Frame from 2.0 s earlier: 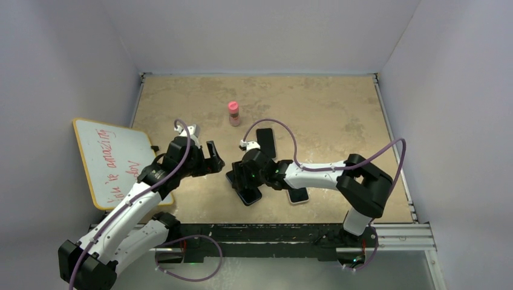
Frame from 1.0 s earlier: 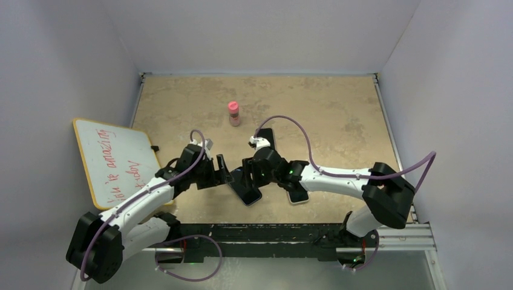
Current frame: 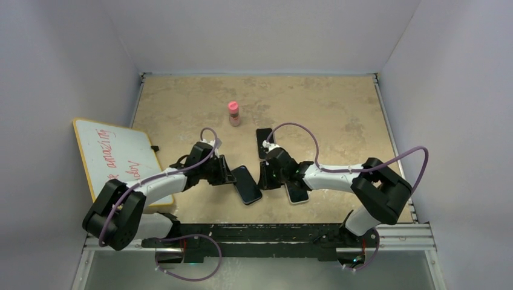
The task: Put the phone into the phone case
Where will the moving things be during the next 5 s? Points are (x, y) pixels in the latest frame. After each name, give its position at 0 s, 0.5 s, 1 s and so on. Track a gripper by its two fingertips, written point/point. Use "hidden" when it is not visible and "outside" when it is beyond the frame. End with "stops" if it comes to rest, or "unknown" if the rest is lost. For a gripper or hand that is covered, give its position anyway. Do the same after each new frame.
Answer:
robot's left gripper: (232, 181)/(235, 180) (233, 174)/(238, 173) (229, 182)/(238, 180) (237, 190)/(239, 189) (238, 190)/(240, 189) (239, 189)/(243, 188) (235, 188)/(242, 187) (234, 188)/(242, 187) (235, 188)/(242, 186) (235, 189)/(241, 187) (230, 184)/(235, 182)
robot's right gripper: (258, 186)/(262, 185) (256, 189)/(259, 188) (254, 189)/(259, 189) (253, 191)/(257, 190) (252, 191)/(257, 191) (254, 195)/(264, 191) (257, 197)/(266, 192) (252, 202)/(264, 193) (254, 201)/(260, 196) (257, 199)/(258, 198) (255, 195)/(258, 193)

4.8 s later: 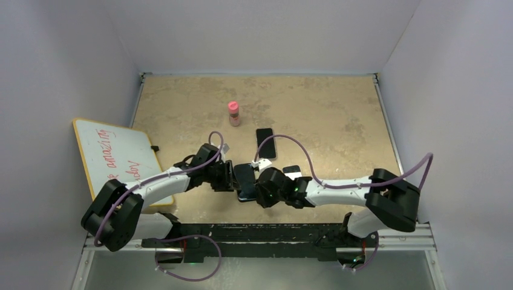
robot's right gripper: (258, 200)/(260, 198) (252, 192)/(253, 191) (248, 191)/(249, 191) (250, 193)/(256, 189) (255, 197)/(262, 192) (256, 199)/(258, 197) (255, 197)/(260, 194) (254, 192)/(257, 191) (253, 191)/(256, 190) (254, 179)/(263, 178) (243, 180)/(254, 180)

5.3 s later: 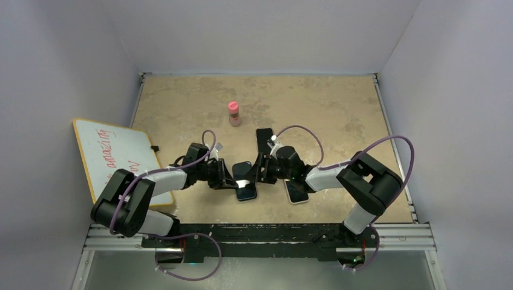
black phone: (244, 181) (242, 179) (242, 179) (245, 176) (251, 164) (251, 164) (248, 171) (248, 171) (247, 164) (247, 156) (246, 156)
black phone case: (244, 181) (242, 179) (242, 179) (245, 176) (251, 164) (251, 164) (248, 171) (248, 171) (247, 164) (247, 156) (246, 156)
robot's left gripper: (235, 186)/(238, 185) (234, 187)/(237, 186) (235, 188)/(238, 186) (234, 188)/(240, 185) (232, 158)/(243, 160) (234, 151)/(243, 159) (237, 149)/(240, 157) (239, 152)/(239, 153) (238, 152)/(239, 159) (241, 161)/(240, 164) (242, 164)/(242, 164)
robot's right gripper: (243, 178)/(252, 179) (240, 176)/(246, 177) (243, 180)/(246, 180) (245, 182)/(246, 182) (253, 167)/(253, 167) (255, 168)/(255, 168) (251, 174)/(251, 174) (251, 175)/(251, 175) (251, 167)/(251, 166) (251, 160)/(251, 160) (249, 160)/(249, 160)

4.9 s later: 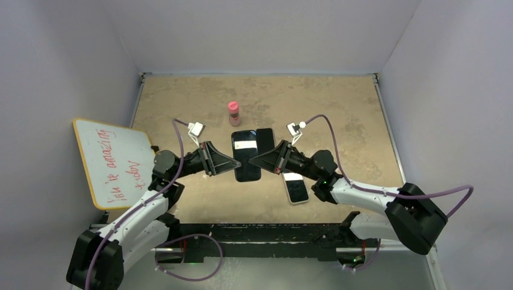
black phone: (246, 155) (247, 157) (249, 151) (249, 151) (247, 156) (244, 160) (243, 156) (241, 154) (240, 153) stops
black phone case: (246, 155) (247, 157) (249, 151) (249, 151) (247, 156) (244, 160) (243, 156) (241, 154) (240, 153) stops
robot's right gripper: (249, 160)/(249, 160) (248, 161)/(248, 161) (249, 154)/(249, 154) (249, 154)/(249, 154) (246, 160)/(246, 160) (244, 164)/(246, 165) (248, 170)/(249, 168) (248, 171)/(249, 171) (248, 172)/(248, 172) (245, 171)/(246, 172) (237, 172)/(237, 173)

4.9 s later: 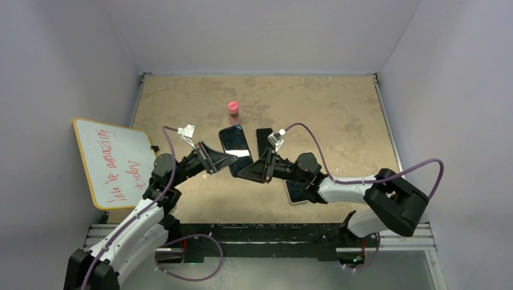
black phone: (236, 151) (236, 153) (241, 160) (244, 164) (245, 166) (249, 163) (252, 160) (251, 164) (243, 172) (235, 180) (236, 181)
black phone case: (236, 151) (236, 153) (241, 160) (244, 164) (245, 166) (249, 163) (252, 160) (251, 164) (243, 172) (235, 180) (236, 181)
robot's left gripper: (236, 156)/(237, 156) (235, 157)/(236, 157) (241, 166)/(242, 166) (243, 169)/(243, 170) (243, 171)/(243, 172) (243, 171)/(244, 171) (242, 170)/(243, 170) (227, 156)/(239, 159) (208, 149)/(226, 155) stops
robot's right gripper: (237, 173)/(238, 175) (236, 173)/(236, 174) (245, 170)/(244, 174) (250, 162)/(251, 162) (250, 161)/(250, 161) (258, 152)/(258, 152) (258, 153)/(258, 153) (256, 160)/(256, 160) (240, 165)/(241, 165) (234, 175)/(239, 176) (234, 167)/(250, 170)

